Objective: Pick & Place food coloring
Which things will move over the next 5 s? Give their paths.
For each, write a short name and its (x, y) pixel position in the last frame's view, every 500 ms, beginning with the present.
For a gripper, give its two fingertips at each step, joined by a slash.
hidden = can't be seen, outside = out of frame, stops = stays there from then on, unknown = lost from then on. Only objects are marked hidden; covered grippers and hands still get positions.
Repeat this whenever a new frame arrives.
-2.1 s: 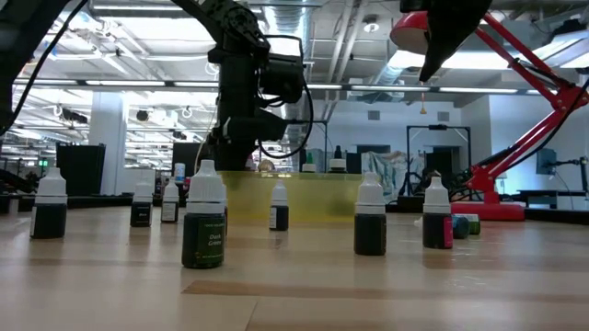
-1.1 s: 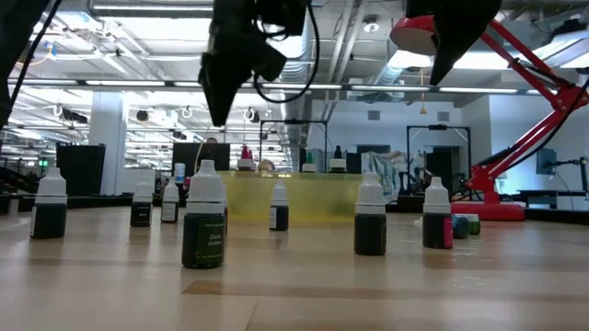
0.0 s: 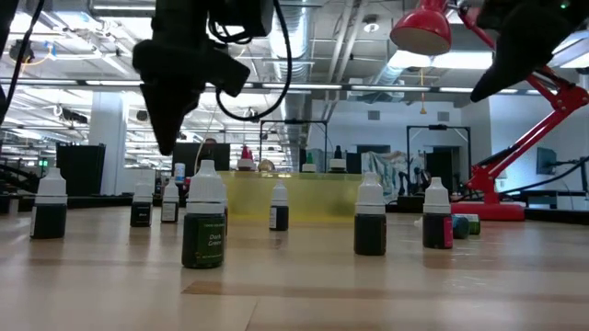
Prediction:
white-capped food coloring bottle: (170, 200) (170, 200) (170, 200) (170, 200) (170, 200) (170, 200) (170, 200) (170, 200) (170, 200) (173, 200) (192, 186)
robot's left gripper: (167, 155)/(166, 156) (179, 156)/(177, 157) (187, 157)/(186, 157) (177, 156)/(175, 156) (179, 156)/(177, 156) (178, 168)/(175, 169) (155, 197)/(151, 200) (167, 196)/(163, 198) (168, 197)/(164, 199) (177, 198)/(175, 199) (195, 189)/(195, 189)
robot's right gripper: (472, 99)/(472, 102) (472, 104)/(472, 107) (470, 121)/(470, 122) (481, 146)/(479, 144) (486, 136)/(485, 140) (477, 129)/(474, 138) (482, 132)/(478, 140) stops

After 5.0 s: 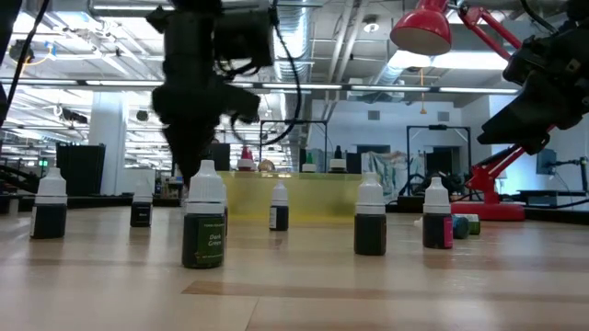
white-capped food coloring bottle: (192, 186) (282, 128) (277, 172) (276, 183) hidden hidden hidden hidden hidden hidden hidden
robot's left gripper: (195, 189)/(195, 189) (282, 121)/(283, 121) (278, 165)/(279, 165) (274, 186)/(275, 187) (269, 198)/(270, 199) (274, 193)/(278, 194) (277, 144)/(284, 142) (278, 115)/(283, 114) (230, 135)/(231, 138) (143, 147)/(152, 152) (136, 202)/(152, 203)

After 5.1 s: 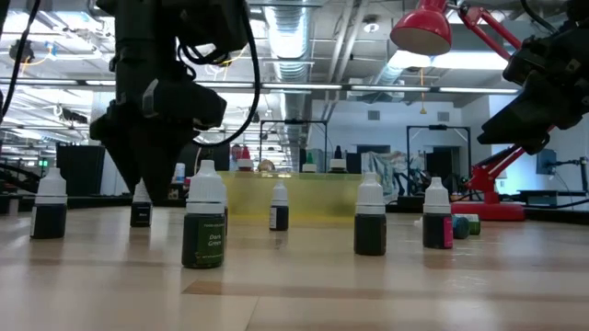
black-labeled food coloring bottle: (142, 203) (142, 203) (187, 156) (260, 135) (256, 177) (254, 186) (253, 196) (253, 200) stops
robot's left gripper: (142, 203)/(157, 205) (140, 204)/(145, 205) (191, 158)/(195, 157) (259, 140)/(263, 140) (256, 179)/(260, 179) (248, 191)/(251, 191) (248, 203)/(252, 203) (251, 203)/(258, 203) (256, 158)/(266, 158) (282, 136)/(281, 135) (293, 171)/(286, 174)

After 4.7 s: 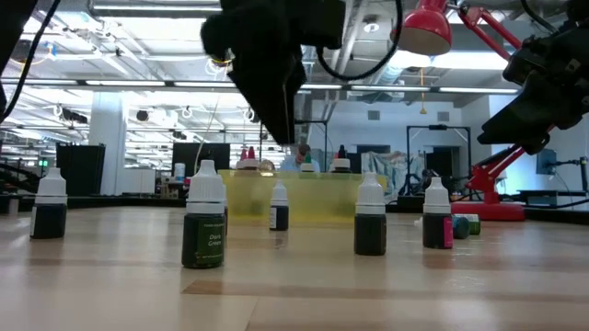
white-capped food coloring bottle: (279, 206) (279, 206) (278, 206) (276, 205) (275, 205) (275, 205) (280, 192) (286, 158) (283, 151) (275, 179) (267, 193)
robot's left gripper: (291, 146)/(285, 147) (294, 183)/(289, 186) (291, 188)/(288, 189) (279, 222)/(275, 227) (275, 208)/(271, 212) (276, 205)/(273, 208) (275, 206)/(273, 207) (296, 134)/(297, 134) (281, 148)/(283, 148) (272, 180)/(276, 181) (259, 195)/(264, 196)

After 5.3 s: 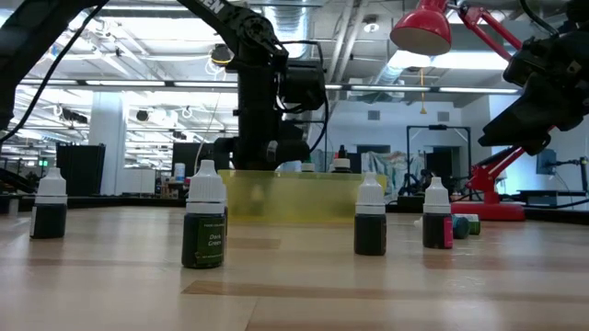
white-capped food coloring bottle: (50, 204) (50, 204) (50, 204) (50, 204) (50, 204) (50, 204) (50, 204) (52, 204) (51, 204) (49, 204) (124, 158)
robot's left gripper: (253, 200)/(258, 202) (255, 200)/(265, 203) (264, 166)/(277, 170) (214, 100)/(206, 94) (92, 138)/(58, 139) (62, 185)/(1, 194) (70, 191)/(28, 195) (73, 194)/(51, 196) (75, 191)/(43, 196) (61, 193)/(42, 195) (110, 166)/(103, 166)

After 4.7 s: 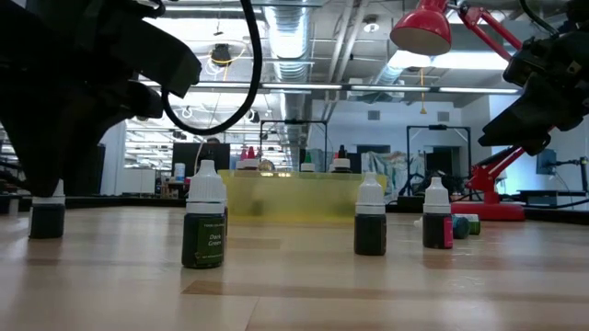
white-capped food coloring bottle: (48, 204) (175, 128) (287, 132) (280, 160) (274, 183) (269, 195) hidden hidden hidden hidden hidden
robot's left gripper: (59, 193)/(50, 194) (181, 122)/(177, 122) (288, 132)/(288, 132) (281, 170)/(281, 171) (273, 192)/(272, 193) (264, 192)/(263, 194) (264, 192)/(264, 194) (275, 154)/(276, 156) (271, 132)/(269, 133) (250, 117)/(247, 118) (242, 110)/(244, 108)

